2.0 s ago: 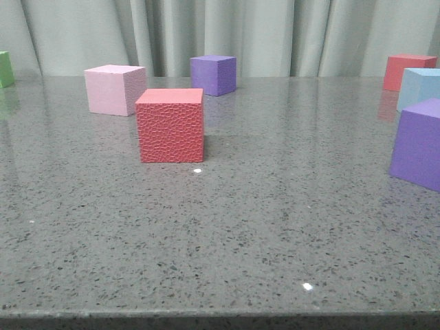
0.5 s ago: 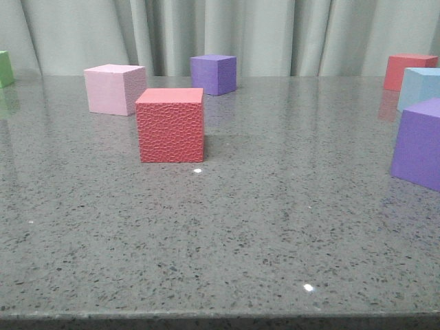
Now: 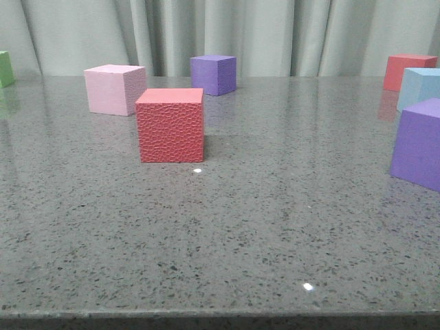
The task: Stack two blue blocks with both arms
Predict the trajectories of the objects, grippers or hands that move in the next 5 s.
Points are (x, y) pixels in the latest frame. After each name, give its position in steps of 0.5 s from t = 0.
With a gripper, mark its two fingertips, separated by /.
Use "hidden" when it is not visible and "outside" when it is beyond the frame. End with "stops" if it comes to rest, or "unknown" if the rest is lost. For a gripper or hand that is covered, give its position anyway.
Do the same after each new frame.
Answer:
light blue block: (426, 92) (426, 92) (426, 92) (426, 92) (426, 92) (426, 92) (426, 92) (421, 90) (396, 78) (372, 67) (333, 58)
robot's right gripper: outside outside outside outside outside (420, 33)/outside (415, 61)/outside (401, 82)/outside (405, 82)/outside (397, 74)/(438, 76) (292, 37)/(329, 41)

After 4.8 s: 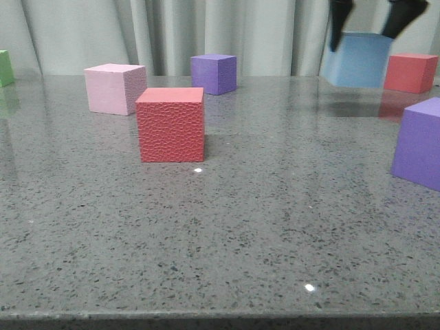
light blue block: (357, 60) (296, 54) (240, 54) (209, 72) (210, 81) (210, 90) (210, 94) stops
robot's right gripper: (333, 47)/(371, 50) (251, 35)/(290, 41) (220, 38)/(258, 47) (188, 57)/(224, 66) (195, 59)/(231, 67) (191, 59)/(234, 68) (191, 22)/(237, 34) outside outside outside outside

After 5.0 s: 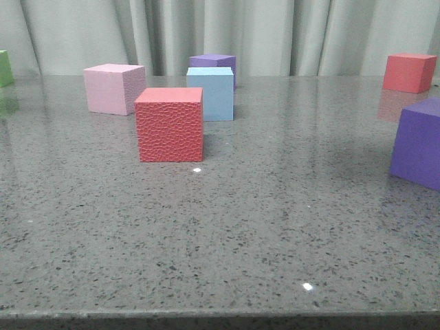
light blue block: hidden hidden hidden hidden hidden hidden (41, 7) (132, 11) (198, 14) (206, 32) (206, 38)
robot's left gripper: outside outside outside outside outside outside outside outside outside (180, 2)/outside (179, 9)/outside

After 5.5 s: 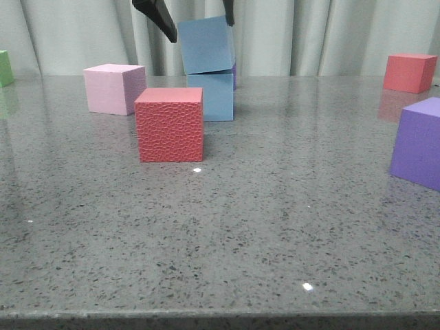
robot's left gripper: (173, 15)/(214, 0) (175, 14)/outside outside outside outside outside outside outside outside outside outside

